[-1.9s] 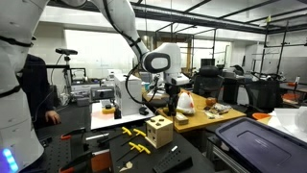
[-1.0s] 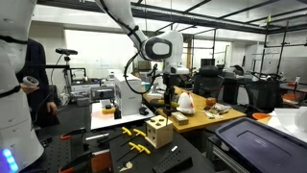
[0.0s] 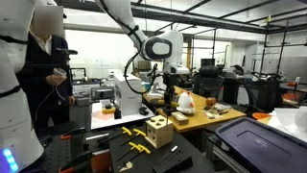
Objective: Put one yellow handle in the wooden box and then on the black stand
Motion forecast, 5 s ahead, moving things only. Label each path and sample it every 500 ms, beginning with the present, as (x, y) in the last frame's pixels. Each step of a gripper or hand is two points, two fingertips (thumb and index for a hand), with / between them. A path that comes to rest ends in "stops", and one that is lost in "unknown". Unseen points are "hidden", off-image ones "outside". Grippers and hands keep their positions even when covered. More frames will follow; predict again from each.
yellow T-handle hex key: (168, 108) (168, 108) (168, 108) (168, 108) (168, 108) (168, 109) (170, 111) (175, 114) (177, 119) (175, 122) (172, 124)
hand on the left: (58, 75)/(66, 78) (58, 76)/(65, 79) (58, 77)/(65, 80) (56, 78)/(63, 81) (55, 79)/(62, 83) (54, 80)/(61, 83) (54, 80)/(61, 84) (51, 82)/(57, 86) (50, 83)/(56, 87) stops
hand on the right: (70, 102)/(71, 106) (67, 103)/(68, 106) (65, 103)/(66, 107) (63, 103)/(65, 107) stops
gripper: (169, 109)/(170, 108) (169, 109)/(170, 108) (169, 109)/(170, 108) (169, 109)/(170, 108) (169, 109)/(170, 108) (169, 110)/(169, 109) (170, 112)/(171, 111) (175, 114)/(176, 113) (177, 120)/(179, 119) (173, 124)/(174, 123) (171, 125)/(173, 124)

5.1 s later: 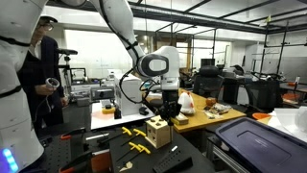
yellow T-handle hex key: (171, 124) (166, 125) (162, 127) (164, 130) (167, 132) (167, 135) (167, 136) (167, 138) (168, 139) stops
hand on the left: (50, 85)/(57, 89) (52, 86)/(59, 90) (54, 88)/(60, 92) (54, 91)/(61, 95) (54, 93)/(61, 97) (54, 94)/(61, 98) (54, 95)/(61, 99) (53, 95)/(60, 99) stops
gripper: (170, 126)/(172, 125) (166, 129)/(169, 128) (161, 127)/(163, 126) (162, 130)/(165, 130) (166, 133)/(168, 132) (167, 136)/(169, 135) (166, 137)/(169, 137) (167, 138)/(169, 137) (167, 139)/(169, 138) stops

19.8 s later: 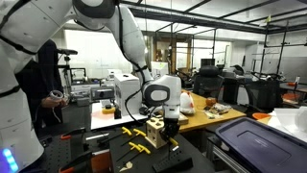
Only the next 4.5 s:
hand on the left: (53, 98)/(60, 102) (53, 98)/(60, 102) (56, 100)/(63, 104) (55, 101)/(62, 105) (55, 101)/(61, 105) (54, 101)/(60, 105) (54, 95)/(61, 99) (52, 85)/(59, 90) (48, 75)/(56, 79) (45, 67)/(52, 71)
hand on the right: (62, 103)/(63, 107) (62, 103)/(63, 107) (62, 104)/(64, 107) (62, 104)/(64, 107) (62, 104)/(64, 107) (62, 104)/(64, 107) (63, 104)/(64, 107) (64, 104)/(66, 108) (67, 105)/(69, 108) (69, 106)/(70, 109)
gripper: (169, 145)/(171, 144) (169, 145)/(171, 144) (168, 147)/(170, 146) (169, 147)/(171, 146) (169, 147)/(171, 146) (168, 149)/(172, 146) (166, 149)/(176, 143) (167, 141)/(178, 135) (160, 128)/(172, 123) (146, 115)/(159, 111)

